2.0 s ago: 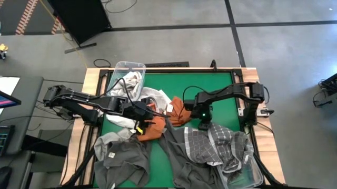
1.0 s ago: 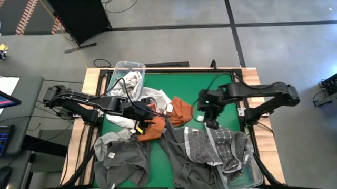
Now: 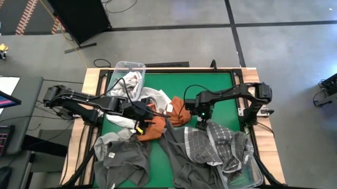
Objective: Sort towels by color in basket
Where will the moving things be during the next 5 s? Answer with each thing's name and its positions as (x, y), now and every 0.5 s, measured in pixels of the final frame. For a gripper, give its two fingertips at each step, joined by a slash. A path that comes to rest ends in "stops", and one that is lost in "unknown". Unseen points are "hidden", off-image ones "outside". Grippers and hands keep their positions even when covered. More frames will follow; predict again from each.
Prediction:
robot's right gripper: (204, 128)/(208, 120) (205, 127)/(208, 120) (204, 124)/(204, 124) (204, 118)/(204, 118) (236, 143)/(236, 143) (235, 170)/(235, 170) (234, 174)/(234, 173) (234, 173)/(235, 166) (216, 153)/(215, 146) (207, 132)/(207, 126) (202, 135)/(204, 130)

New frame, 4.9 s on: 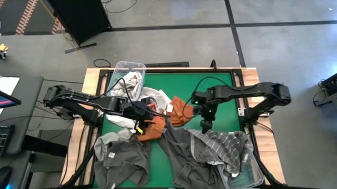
grey checked towel: (221, 150) (221, 150) (221, 150) (221, 150) (222, 151) (225, 153) (226, 155) (226, 155) (222, 145) stops
clear plastic bin: (239, 163) (239, 163) (239, 163) (239, 163) (238, 163) (238, 163) (236, 163) (233, 160) (227, 150) stops
robot's right gripper: (202, 134)/(204, 129) (199, 141)/(202, 137) (203, 148)/(204, 145) (202, 145)/(201, 145) (219, 141)/(218, 140) (241, 156)/(241, 156) (231, 167)/(231, 167) (224, 164)/(224, 163) (221, 150)/(221, 149) (220, 150)/(220, 142) (208, 154)/(205, 145)

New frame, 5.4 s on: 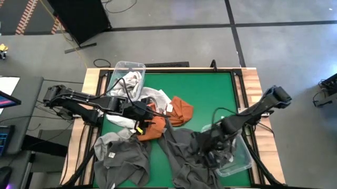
dark grey towel: (190, 159) (190, 159) (190, 159) (188, 158) (187, 154) (188, 146) (192, 135) (211, 134) (221, 137) (219, 139) (216, 140)
robot's right gripper: (196, 163)/(192, 155) (194, 169)/(189, 156) (194, 167)/(189, 155) (187, 152)/(185, 146) (185, 143)/(185, 143) (183, 133)/(183, 132) (196, 123)/(196, 122) (228, 127)/(227, 126) (242, 125)/(242, 124) (234, 135)/(234, 135) (225, 144)/(225, 143)

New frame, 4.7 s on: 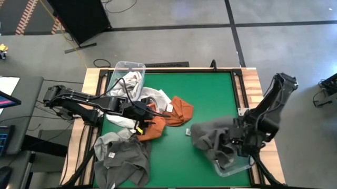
dark grey towel: (217, 140) (215, 141) (215, 141) (215, 141) (215, 141) (215, 142) (215, 142) (214, 141) (219, 143) (222, 145) (225, 147)
robot's right gripper: (228, 141)/(228, 140) (224, 144)/(224, 143) (227, 142)/(227, 135) (219, 140)/(218, 131) (202, 142)/(200, 132) (202, 139)/(201, 130) (203, 133)/(203, 132) (204, 132)/(204, 131) (225, 140)/(225, 140) (223, 152)/(223, 151) (221, 154)/(221, 153)

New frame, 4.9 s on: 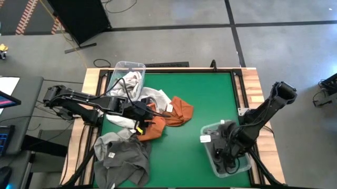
robot's left gripper: (157, 117)/(156, 123) (157, 117)/(156, 123) (158, 117)/(157, 123) (150, 108)/(150, 114) (138, 101)/(139, 107) (128, 103)/(129, 108) stops
robot's right gripper: (221, 154)/(221, 153) (220, 155)/(220, 154) (221, 159)/(220, 151) (217, 156)/(215, 147) (212, 151)/(210, 143) (205, 148)/(202, 139) (199, 140)/(197, 132) stops

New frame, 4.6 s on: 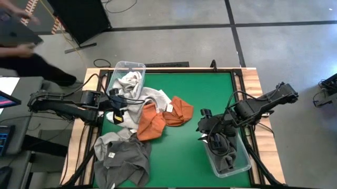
orange towel: (151, 123) (151, 123) (151, 123) (151, 123) (151, 123) (151, 123) (153, 122) (156, 123) (161, 124) (167, 126) (172, 127)
robot's left gripper: (128, 104)/(129, 109) (128, 104)/(129, 109) (129, 103)/(130, 109) (136, 101)/(137, 107) (140, 110)/(140, 116) (151, 124)/(149, 131) (155, 122)/(153, 132) (155, 129)/(155, 129) (163, 130)/(162, 130) (169, 134)/(169, 134) (172, 135)/(172, 136)
robot's right gripper: (198, 139)/(196, 131) (198, 139)/(196, 131) (198, 139)/(196, 131) (195, 140)/(193, 131) (194, 140)/(193, 131) (194, 139)/(193, 130) (192, 137)/(191, 128) (195, 141)/(193, 133) (203, 137)/(203, 130) (212, 135)/(212, 129) (217, 126)/(218, 121)

